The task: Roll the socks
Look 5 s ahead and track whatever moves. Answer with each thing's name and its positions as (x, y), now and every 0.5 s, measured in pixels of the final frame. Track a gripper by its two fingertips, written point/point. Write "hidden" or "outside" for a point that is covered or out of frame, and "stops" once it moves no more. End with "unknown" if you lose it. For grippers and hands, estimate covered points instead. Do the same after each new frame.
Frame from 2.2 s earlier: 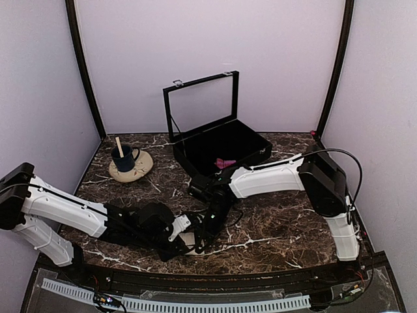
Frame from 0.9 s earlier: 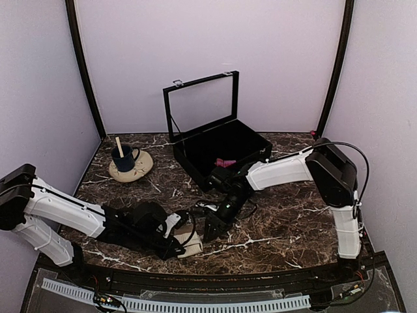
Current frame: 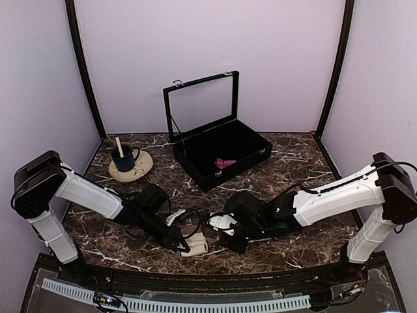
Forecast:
beige and brown socks: (194, 242) (193, 243) (192, 243) hidden hidden (194, 242) (197, 242) (199, 240) stops
robot's left gripper: (187, 250)/(188, 250) (187, 247)/(188, 248) (187, 248)/(187, 248) (186, 247)/(187, 247) (186, 247)/(187, 247) (183, 237)/(186, 238) (175, 230)/(179, 231) (177, 229)/(182, 234) (186, 231)/(191, 239) (193, 237)/(197, 246) (196, 245)/(198, 255)
robot's right gripper: (218, 243)/(221, 236) (207, 252)/(208, 240) (198, 255)/(198, 243) (198, 255)/(197, 244) (199, 253)/(198, 248) (199, 253)/(200, 251) (203, 252)/(204, 251) (205, 250)/(206, 250) (208, 250)/(208, 250) stops

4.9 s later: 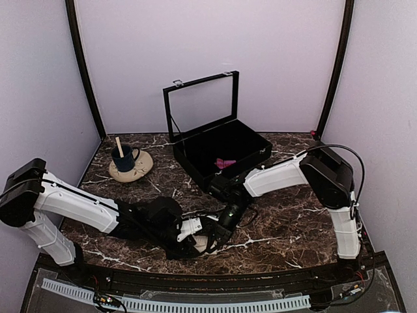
robot's left gripper: (195, 244)/(198, 254) (197, 244)/(199, 253) (201, 248)/(202, 250) (204, 249)/(204, 251) (205, 249)/(205, 250) (203, 248)/(204, 249) (199, 248)/(200, 249) (196, 251)/(196, 251) (192, 253)/(192, 253) (189, 253)/(189, 253) (188, 252)/(188, 252)
robot's right gripper: (209, 252)/(209, 252) (209, 253)/(210, 252) (211, 253)/(211, 253) (213, 251)/(214, 250) (219, 244)/(221, 243) (224, 236)/(227, 234) (234, 227)/(237, 223) (219, 247)/(223, 237) (203, 257)/(205, 243) (204, 258)/(204, 247) (202, 253)/(202, 252)

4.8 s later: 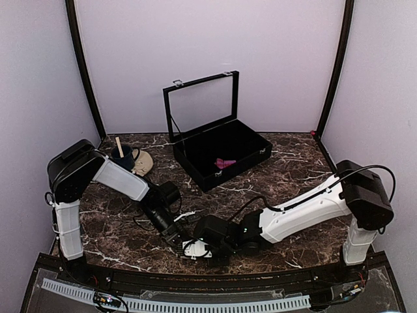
robot's left gripper: (188, 253)/(188, 253) (186, 249)/(187, 249) (179, 237)/(182, 239) (168, 226)/(173, 228) (163, 225)/(168, 229) (168, 233)/(173, 239) (178, 234)/(182, 243) (182, 239)/(185, 248) (186, 241)/(188, 249) (191, 244)/(192, 247) (194, 244)/(195, 246)
robot's right gripper: (202, 255)/(202, 249) (201, 253)/(201, 251) (200, 251)/(200, 250) (198, 251)/(198, 250) (198, 250)/(198, 249) (198, 248)/(198, 248) (197, 245)/(197, 245) (197, 245)/(198, 245) (198, 246)/(199, 246) (202, 246)/(202, 246) (205, 245)/(206, 244)

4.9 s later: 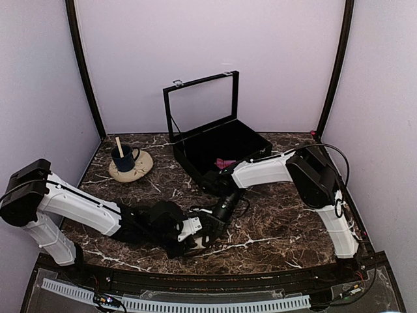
beige and brown socks: (194, 241) (197, 240) (197, 240) (197, 241) (196, 245) (194, 248) (191, 250) (190, 250) (188, 250) stops
robot's left gripper: (194, 245)/(195, 247) (195, 244)/(196, 246) (195, 244)/(196, 246) (196, 244)/(196, 245) (194, 246)/(195, 247) (192, 249)/(193, 249) (190, 251)/(190, 251) (190, 252)/(190, 252) (188, 252)/(188, 252) (183, 243)/(186, 245) (175, 230)/(178, 232)
robot's right gripper: (204, 245)/(206, 244) (209, 238)/(212, 238) (215, 232)/(218, 231) (224, 230)/(227, 227) (224, 233)/(228, 227) (213, 248)/(216, 236) (199, 256)/(201, 243) (198, 259)/(198, 247) (196, 254)/(196, 251) (194, 252)/(194, 250) (192, 251)/(192, 250)

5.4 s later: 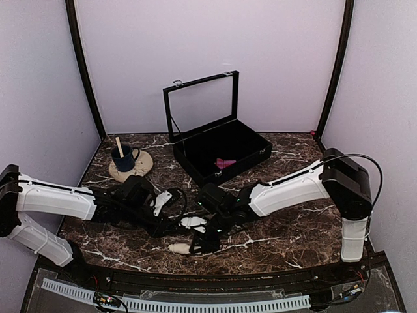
beige and brown socks: (185, 248) (185, 249) (185, 250) (186, 251) (186, 251) (188, 253) (192, 254) (198, 256) (203, 256) (207, 257) (211, 257)
robot's left gripper: (174, 228)/(178, 231) (172, 233)/(176, 237) (170, 231)/(174, 236) (180, 248)/(184, 256) (181, 244)/(185, 254) (185, 248)/(189, 259) (192, 252)/(195, 263) (199, 255)/(201, 263) (203, 257)/(205, 265) (206, 261)/(207, 266) (210, 261)/(211, 266)
robot's right gripper: (192, 252)/(192, 251) (193, 254)/(193, 252) (193, 254)/(193, 252) (192, 254)/(192, 253) (192, 256)/(192, 255) (192, 256)/(193, 255) (196, 257)/(196, 256) (202, 258)/(203, 257) (207, 258)/(207, 258) (212, 259)/(212, 259) (215, 259)/(216, 257)

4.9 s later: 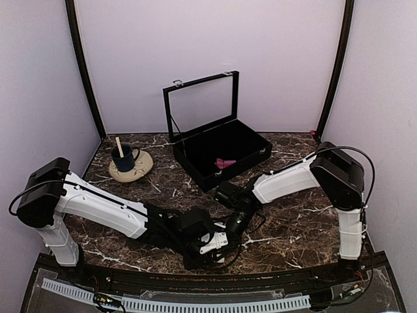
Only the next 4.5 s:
beige and brown socks: (210, 258) (214, 256) (211, 253) (204, 247) (195, 237) (192, 220) (189, 202) (187, 183) (194, 163) (201, 143)
robot's left gripper: (209, 262)/(210, 266) (213, 259)/(215, 263) (210, 253)/(212, 256) (203, 245)/(205, 248) (194, 237)/(196, 240) (190, 222)/(193, 224) (186, 206)/(189, 208) (183, 184)/(187, 185) (191, 155)/(194, 156) (199, 141)/(202, 141)
robot's right gripper: (214, 259)/(215, 258) (220, 256)/(222, 253) (225, 242)/(228, 239) (230, 224)/(235, 220) (237, 161)/(245, 159) (239, 145)/(246, 143) (247, 145)/(255, 143) (246, 152)/(253, 150) (245, 152)/(252, 150) (244, 154)/(250, 152)

